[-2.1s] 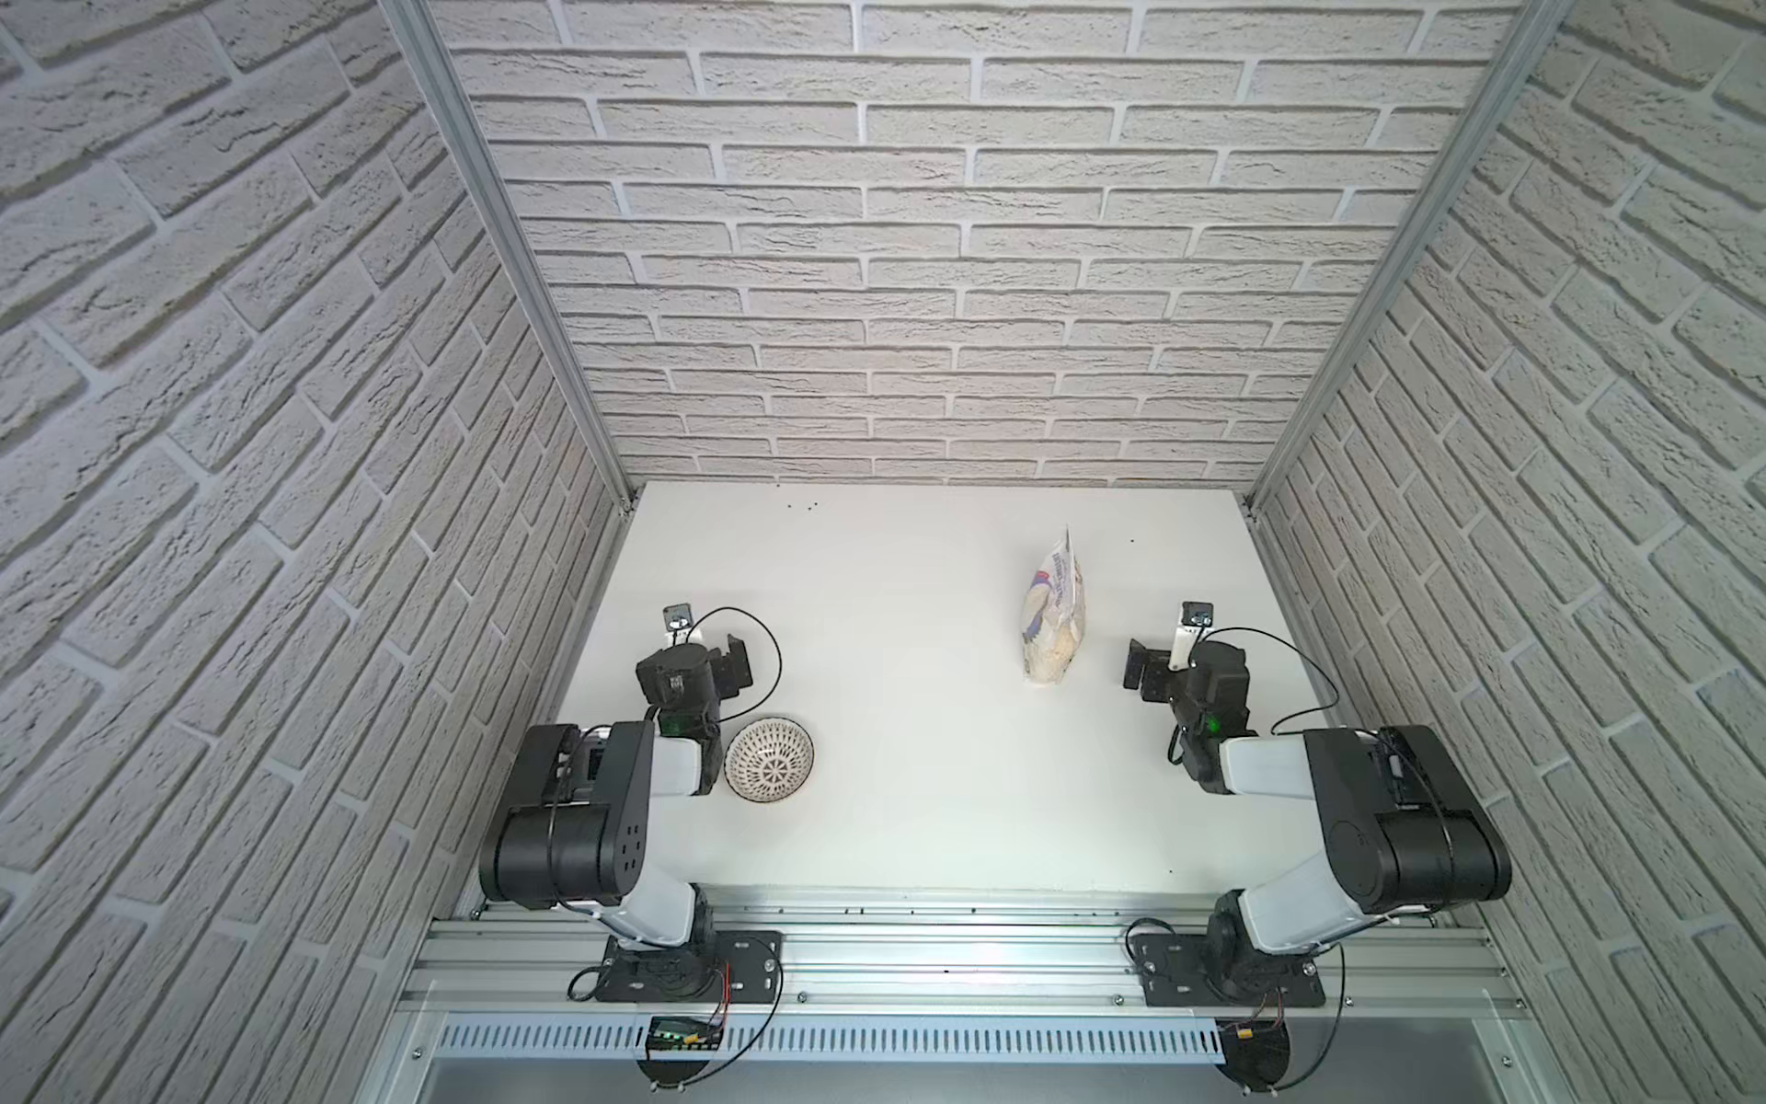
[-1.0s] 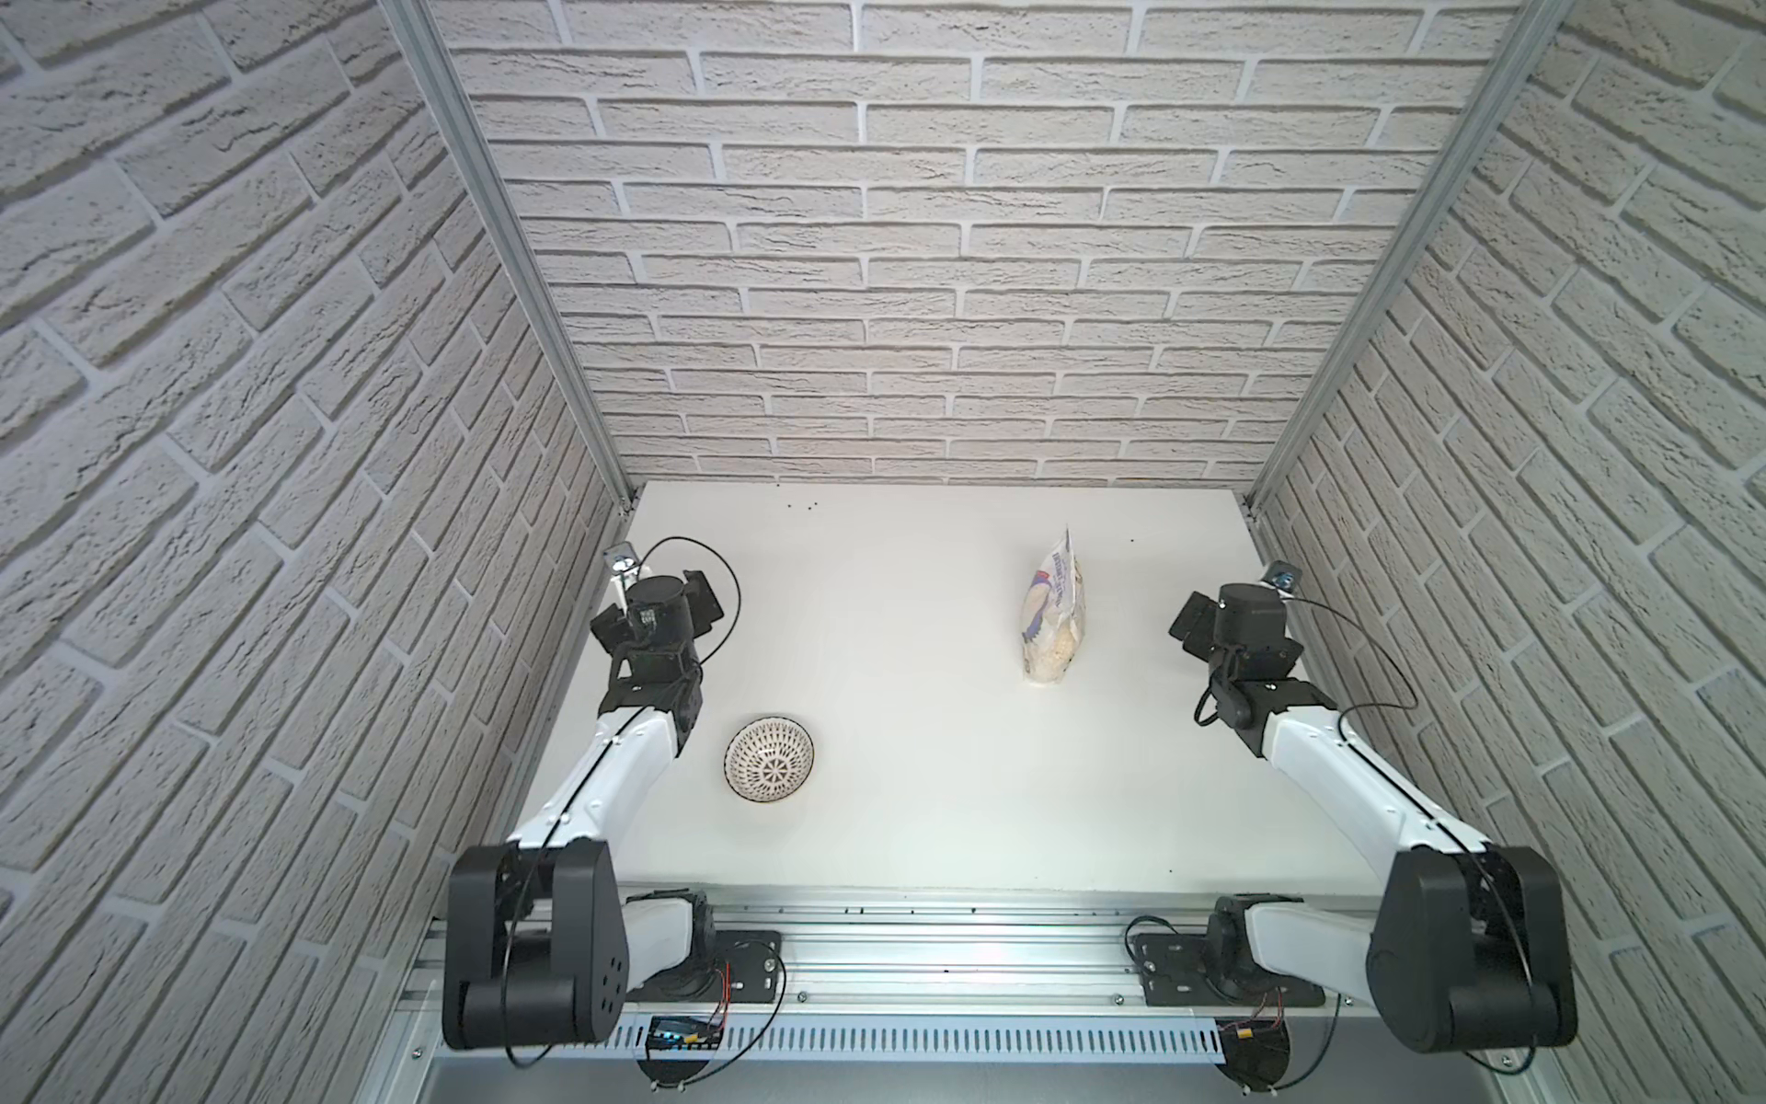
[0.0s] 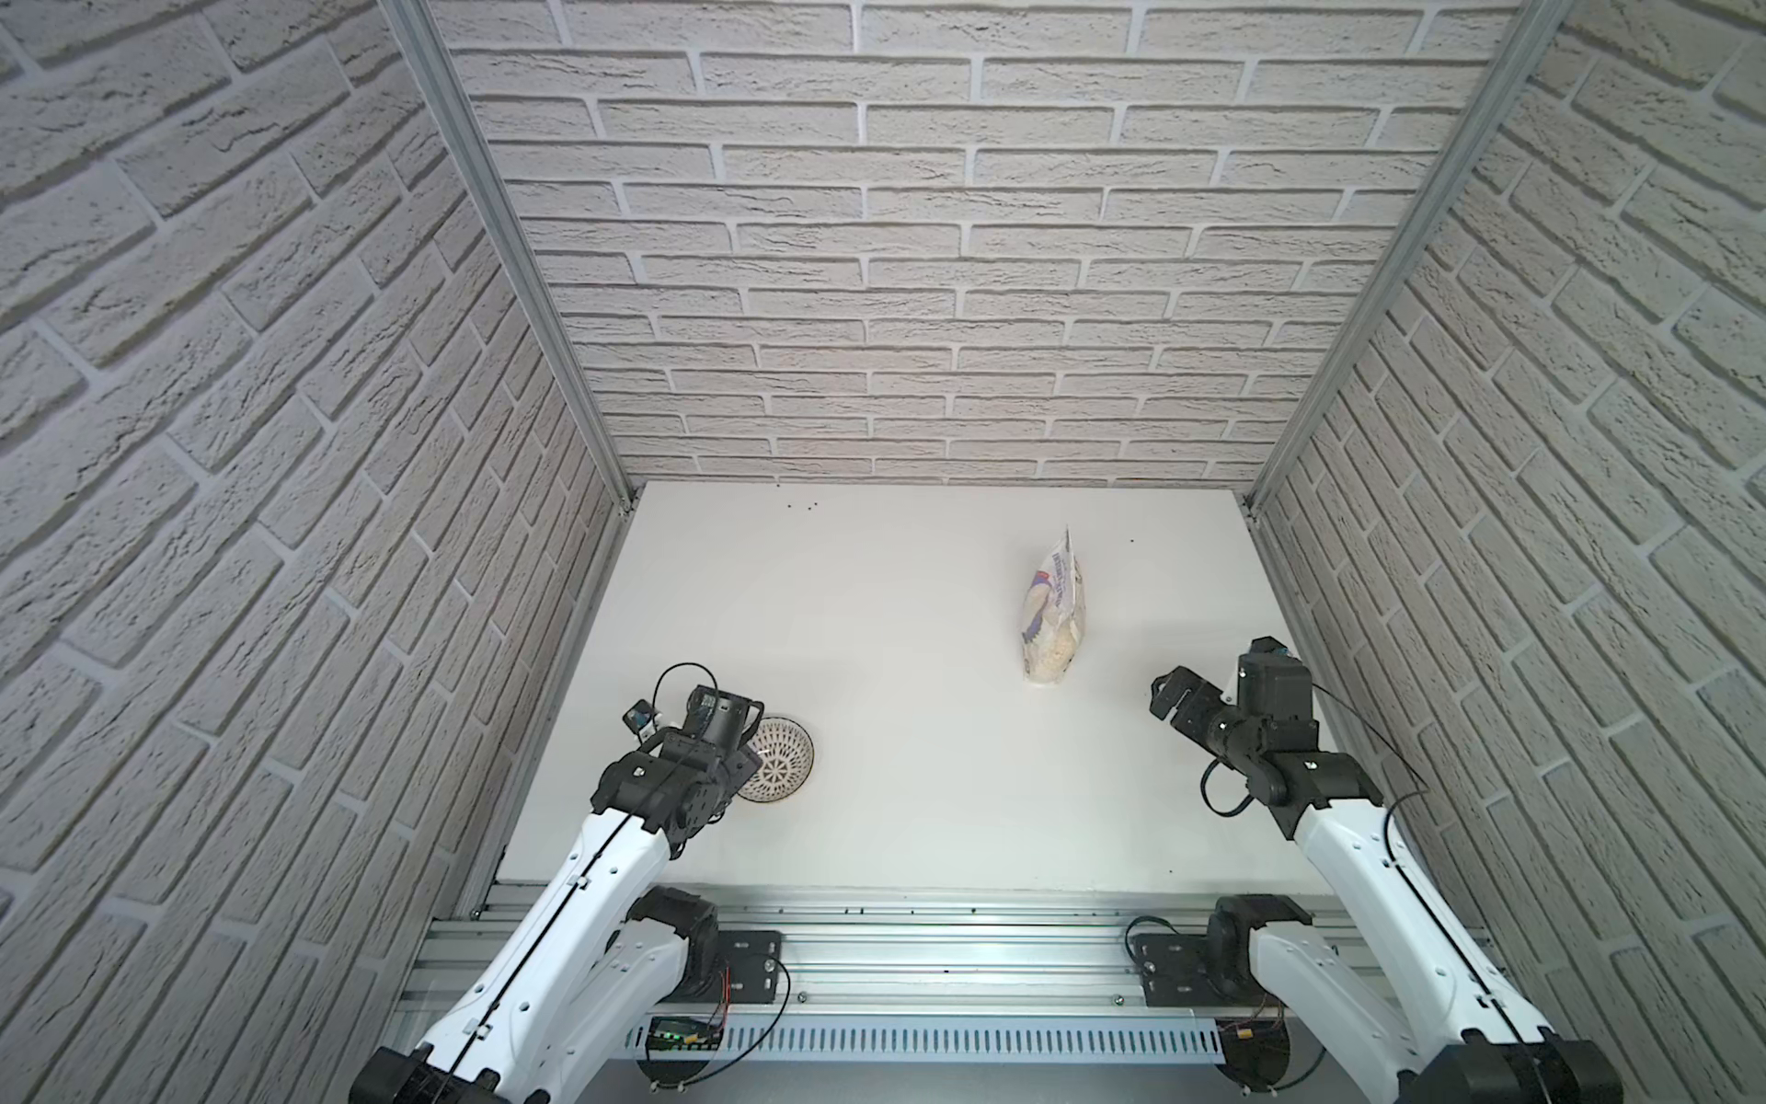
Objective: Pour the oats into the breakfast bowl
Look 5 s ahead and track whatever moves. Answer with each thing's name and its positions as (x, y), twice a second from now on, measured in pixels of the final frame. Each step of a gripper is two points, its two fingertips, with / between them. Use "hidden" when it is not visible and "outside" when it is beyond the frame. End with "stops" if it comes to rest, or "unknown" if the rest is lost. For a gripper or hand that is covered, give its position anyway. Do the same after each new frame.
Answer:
patterned breakfast bowl: (770, 759) (770, 759) (769, 749) (784, 729) (923, 738) (952, 747) stops
bag of oats: (1051, 615) (1051, 615) (1051, 615) (1051, 615) (1051, 615) (1051, 615) (1051, 615) (1052, 617) (1062, 636) (1092, 704) (1087, 734)
robot's left gripper: (705, 791)/(741, 751) (727, 802)/(746, 777) (740, 778)/(743, 775) (754, 753)/(757, 750) (899, 748)/(902, 746) (905, 767)/(940, 748) (856, 738)/(916, 709) (821, 734)/(884, 704) (807, 732)/(871, 700) (833, 716)/(896, 687) (887, 706)/(938, 687)
robot's right gripper: (1154, 684)/(1210, 720) (1137, 683)/(1189, 716) (1129, 681)/(1181, 711) (1126, 680)/(1178, 708) (1130, 677)/(1183, 705) (1133, 677)/(1190, 706) (1112, 576)/(1172, 603) (1044, 546)/(1086, 550) (1074, 574)/(1076, 574) (1107, 664)/(1109, 664) (1100, 645)/(1136, 654)

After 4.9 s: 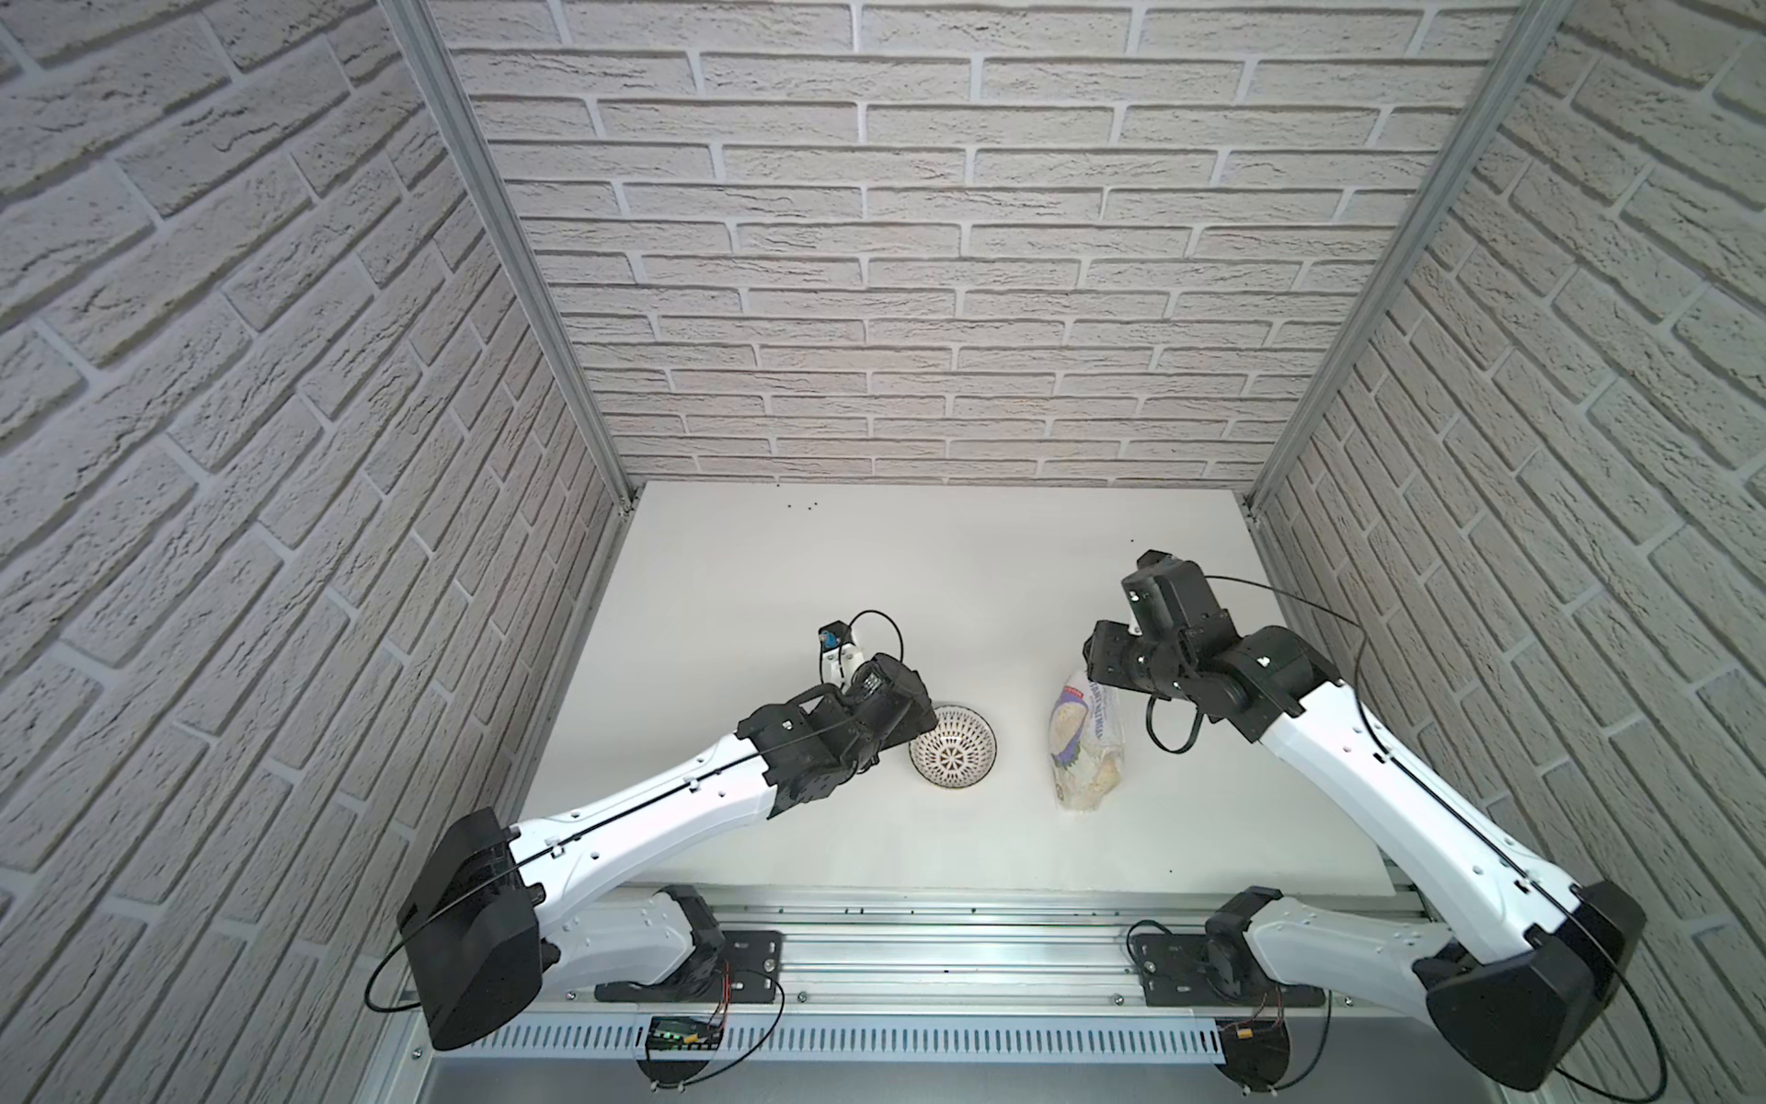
robot's left gripper: (869, 712)/(927, 688) (944, 693)/(985, 680) (992, 689)/(1029, 679) (1016, 694)/(1053, 685) (1023, 697)/(1059, 688) (1028, 698)/(1065, 689) (1026, 697)/(1063, 688) (1026, 696)/(1062, 688) (1055, 653)/(1089, 645) (1084, 668)/(1110, 664) (1103, 678)/(1106, 678)
robot's right gripper: (1086, 648)/(1122, 655) (1119, 697)/(1148, 708) (1125, 679)/(1146, 692) (1112, 674)/(1126, 686) (1117, 685)/(1127, 693) stops

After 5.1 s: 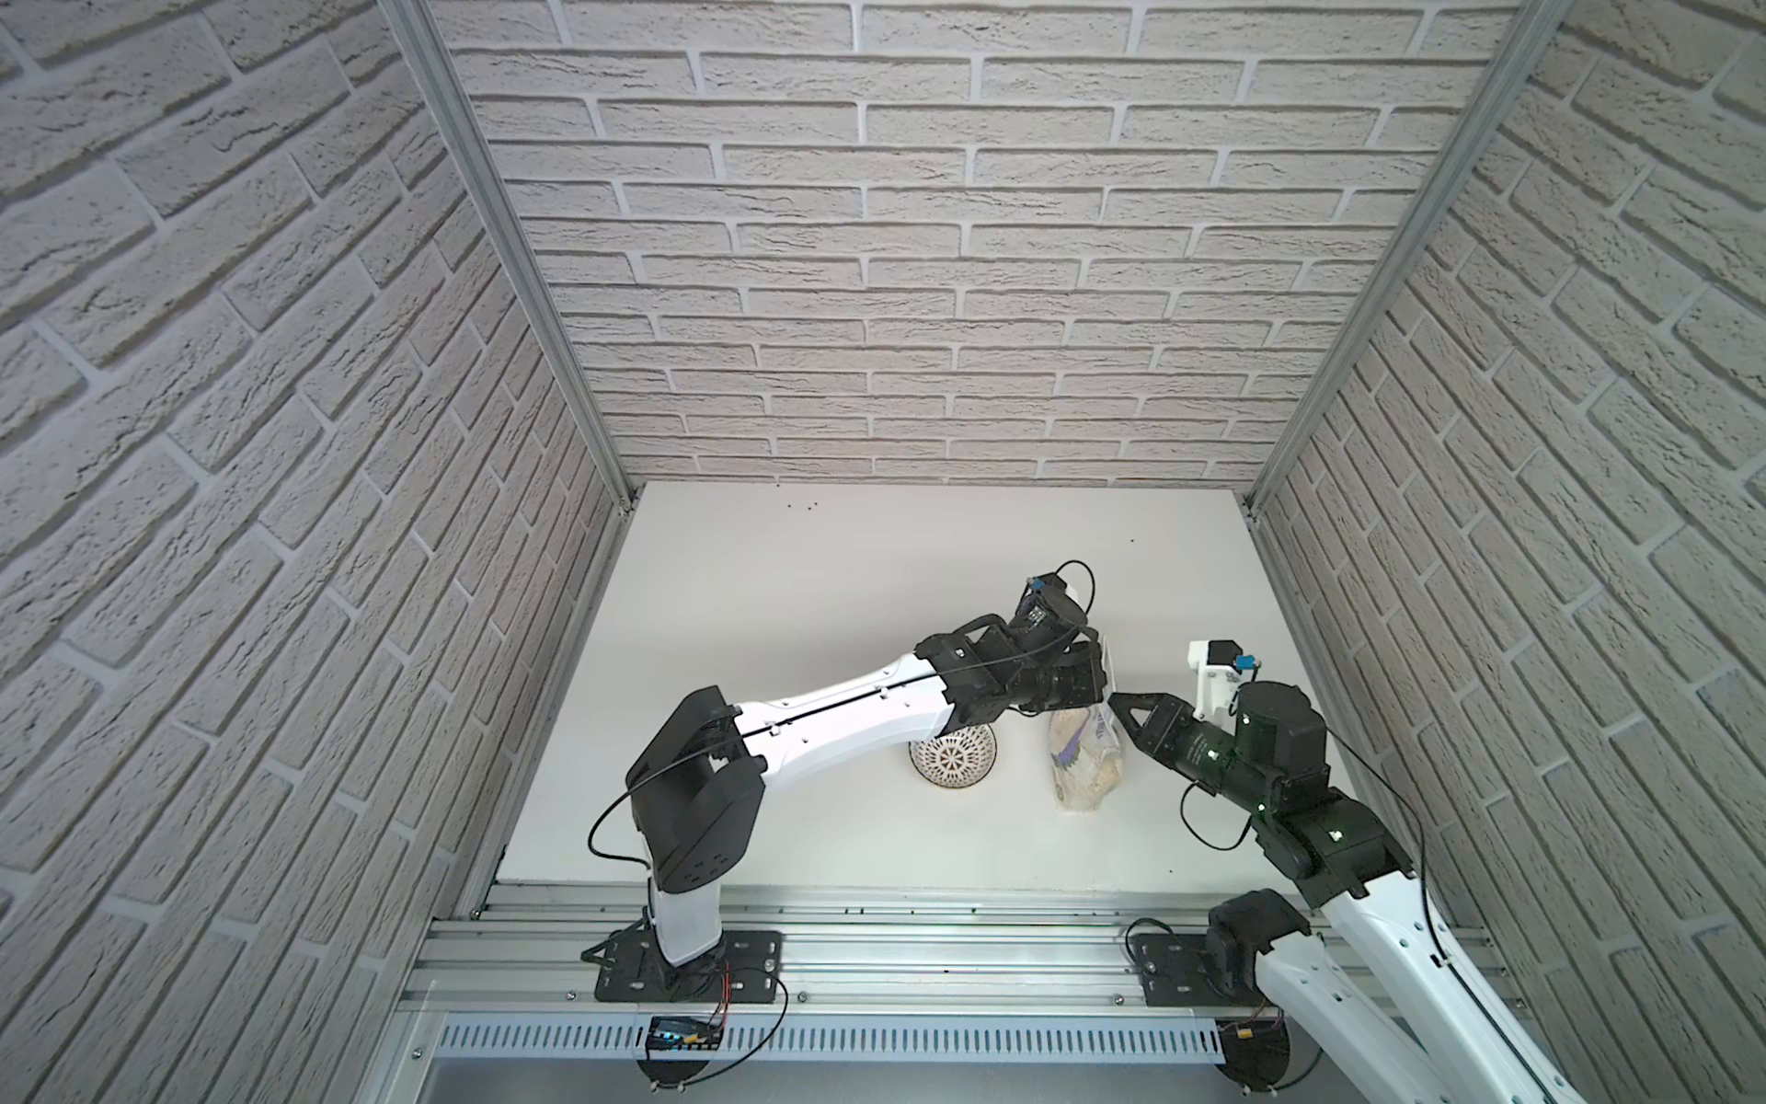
bag of oats: (1087, 737) (1091, 733) (1102, 720) (1092, 720) (1090, 720) (1090, 720) (1092, 718) (1076, 688) (1035, 629) stops
robot's left gripper: (1107, 678)/(1107, 678) (1107, 677)/(1108, 677) (1093, 645)/(1094, 645) (1094, 652)/(1100, 651) (1077, 640)/(1119, 639) (1077, 639)/(1110, 638) (1092, 641)/(1107, 640) (1082, 611)/(1083, 611) (1018, 565)/(1019, 565) stops
robot's right gripper: (1109, 700)/(1117, 706) (1121, 702)/(1121, 702) (1154, 670)/(1155, 671) (1127, 667)/(1157, 676) (1122, 649)/(1166, 657) (1114, 662)/(1151, 668) (1120, 680)/(1140, 683) (1138, 636)/(1140, 636) (1081, 578)/(1130, 584) (1126, 642)/(1192, 665) (1079, 711)/(1137, 719)

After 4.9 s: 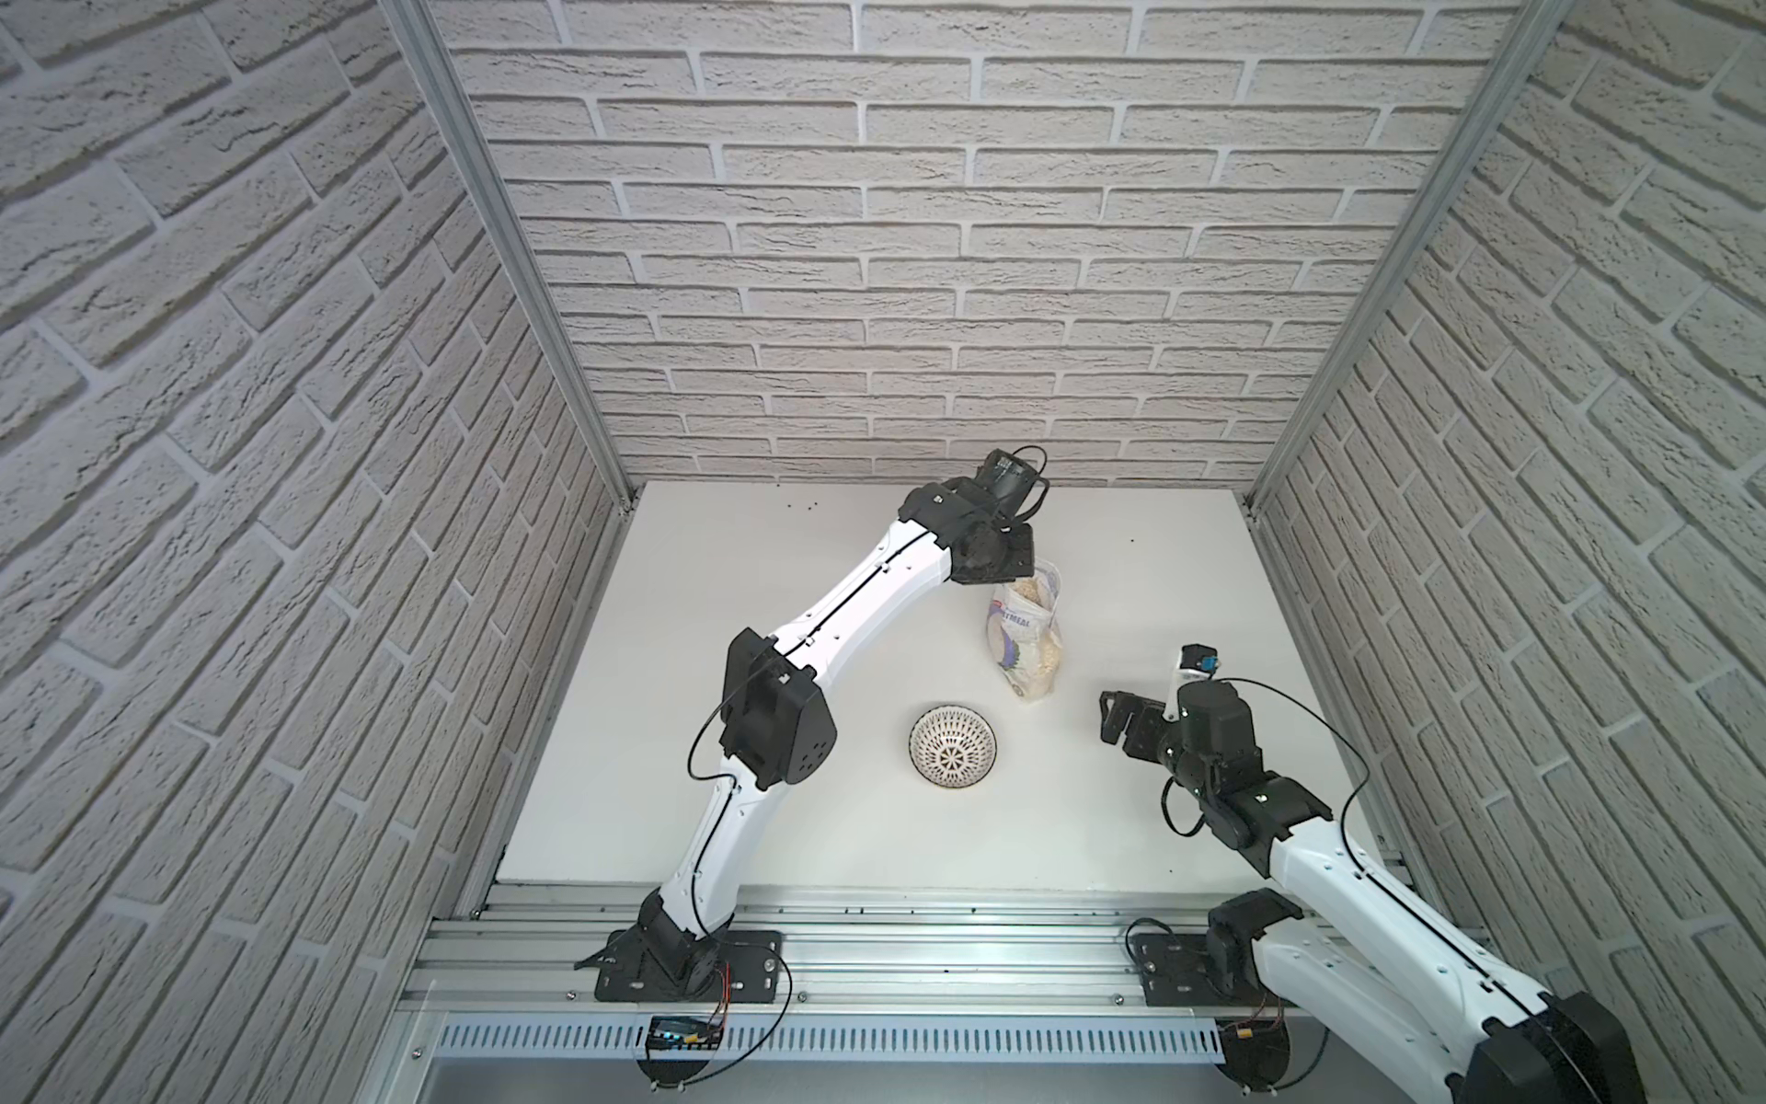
bag of oats: (1024, 632) (1024, 632) (1021, 634) (1017, 633) (1022, 634) (1027, 642) (1029, 678) (1031, 707) stops
robot's left gripper: (1013, 562)/(1014, 562) (1013, 562)/(1013, 562) (1012, 562)/(1013, 562) (1004, 558)/(1004, 558) (965, 549)/(1008, 543) (884, 621)/(941, 613) (847, 681)/(901, 663) (850, 731)/(898, 707) (861, 737)/(907, 709) stops
robot's right gripper: (1101, 698)/(1162, 713) (1025, 708)/(1081, 696) (998, 677)/(1052, 660) (1010, 659)/(1030, 654) (1032, 671)/(1045, 666) (1070, 697)/(1084, 689) (1086, 716)/(1097, 704) (1084, 737)/(1091, 722) (1081, 733)/(1085, 718) stops

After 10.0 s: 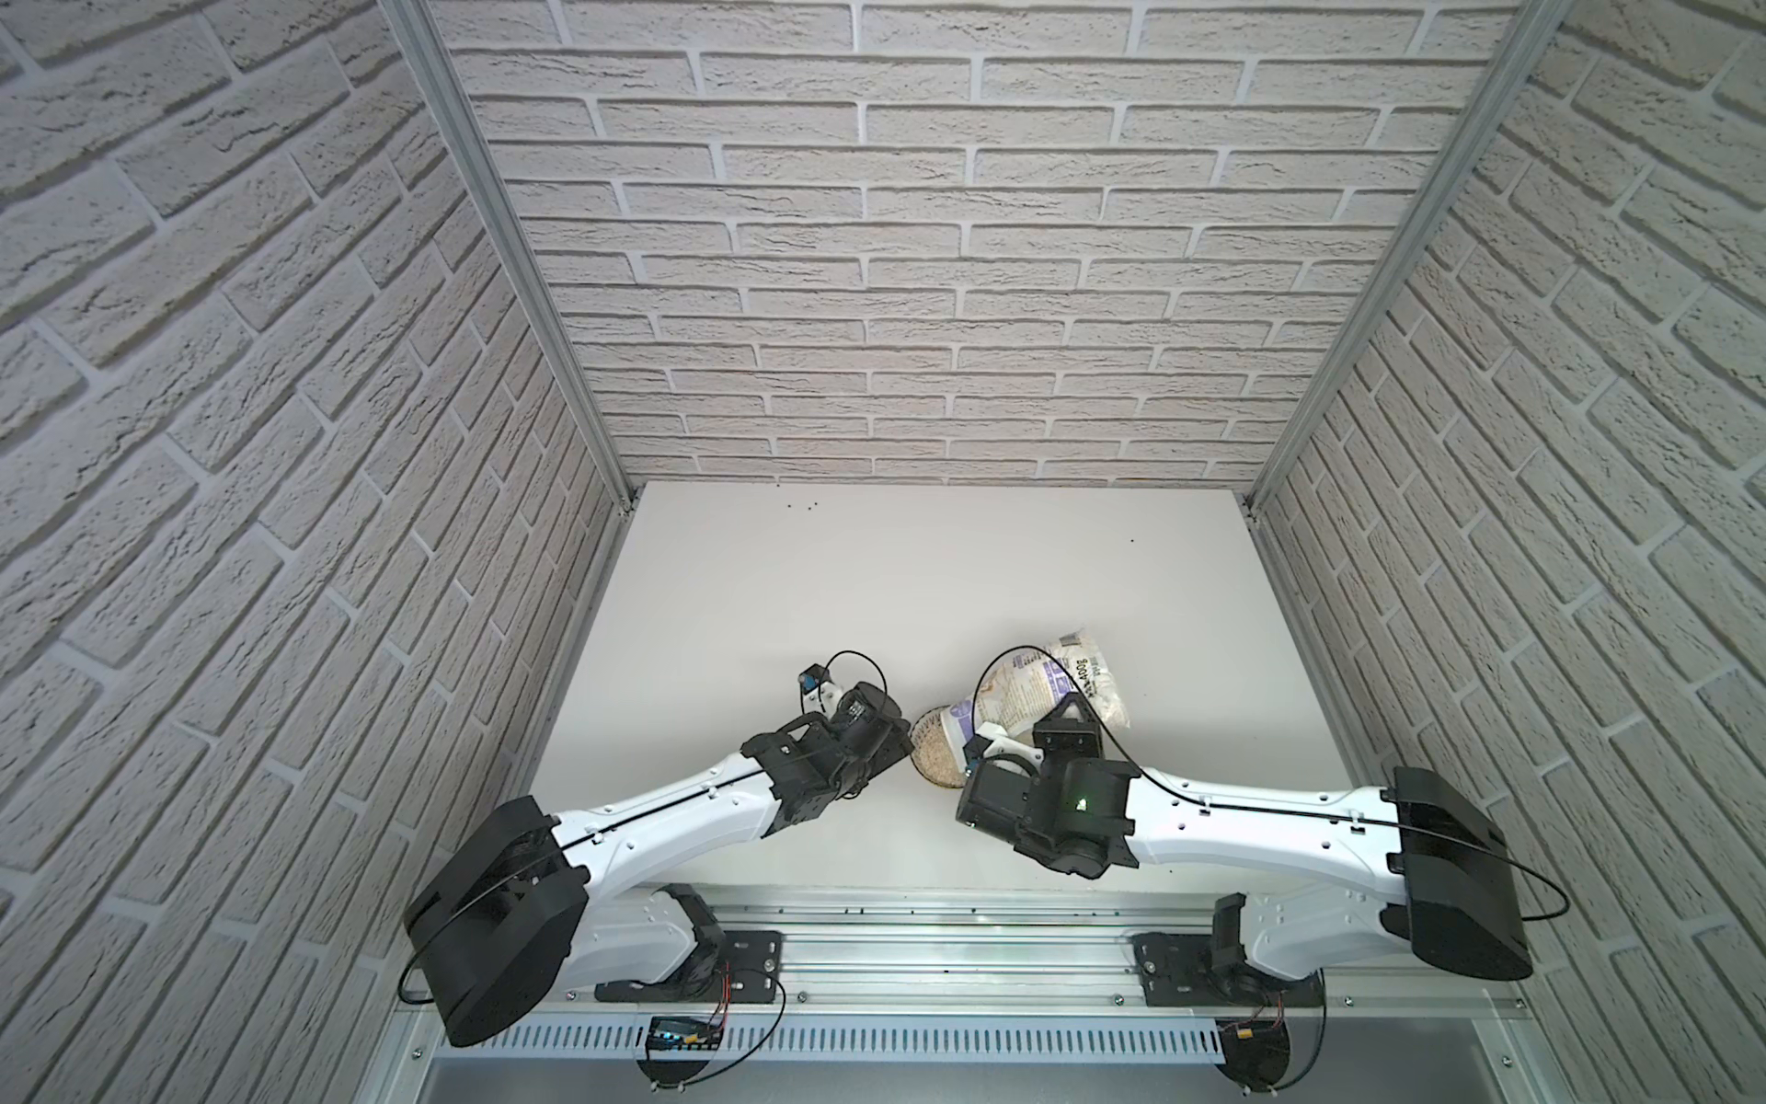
robot's left gripper: (869, 748)/(906, 721) (868, 748)/(906, 722) (868, 748)/(906, 722) (869, 748)/(906, 722) (870, 749)/(907, 723) (868, 748)/(906, 722) (869, 746)/(906, 720) (860, 739)/(897, 711) (851, 724)/(889, 697) (845, 712)/(886, 686) (833, 737)/(874, 709)
robot's right gripper: (1077, 708)/(1075, 695) (1079, 709)/(1078, 696) (1080, 709)/(1079, 696) (1080, 710)/(1079, 697) (1087, 705)/(1087, 692) (1086, 709)/(1086, 695) (1089, 727)/(1092, 712) (1099, 738)/(1104, 723) (1104, 721)/(1113, 706) (1078, 721)/(1094, 715) (1036, 725)/(1050, 722)

